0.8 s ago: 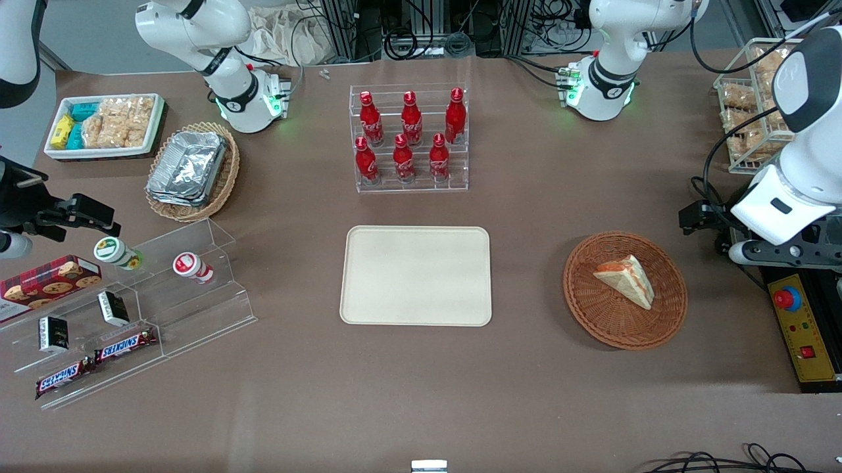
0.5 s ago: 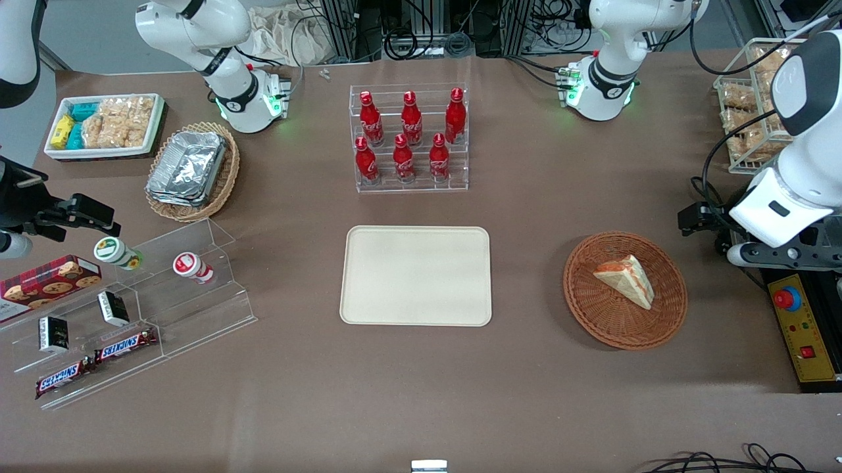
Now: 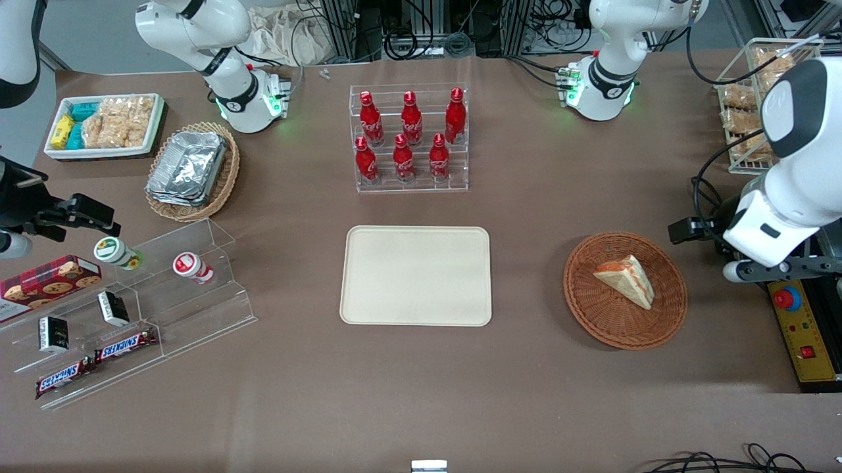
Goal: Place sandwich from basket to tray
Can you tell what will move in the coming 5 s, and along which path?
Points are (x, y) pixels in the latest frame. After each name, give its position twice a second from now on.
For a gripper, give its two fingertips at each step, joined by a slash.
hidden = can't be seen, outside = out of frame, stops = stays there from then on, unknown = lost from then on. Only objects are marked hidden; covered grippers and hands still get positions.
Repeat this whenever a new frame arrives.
triangular sandwich: (628, 280) (628, 280) (628, 280) (628, 280) (628, 280) (628, 280) (625, 285) (638, 277) (600, 254) (507, 246) hidden
gripper: (675, 247)/(725, 242) (657, 271)/(692, 249) (647, 284)/(674, 257) (637, 294)/(659, 265) (627, 296)/(649, 267) (619, 293)/(639, 267) (621, 289)/(629, 278) (641, 282)/(647, 275) (613, 250)/(622, 246) (498, 232)/(507, 232) (458, 249)/(467, 249)

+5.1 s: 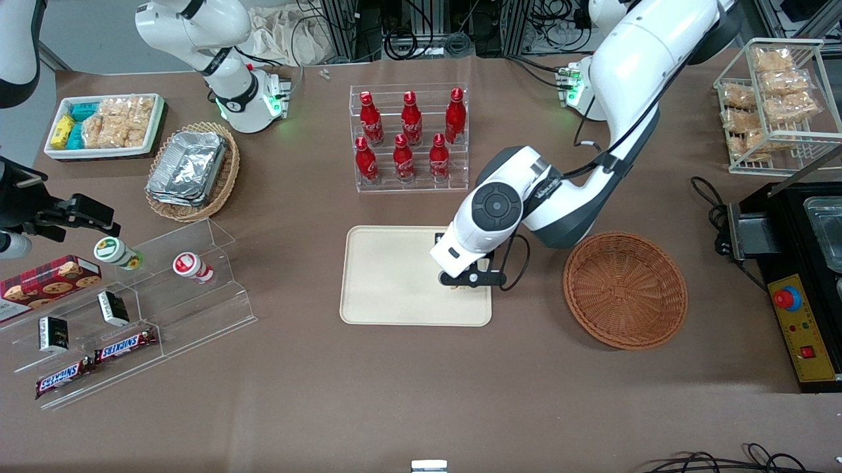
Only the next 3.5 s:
gripper: (457, 252)/(465, 252) (460, 259)/(467, 259) (463, 263)/(470, 263) (458, 265)/(480, 265) (456, 268)/(493, 268) (506, 260)/(549, 257) (556, 247)/(604, 245) (642, 225)/(692, 229)

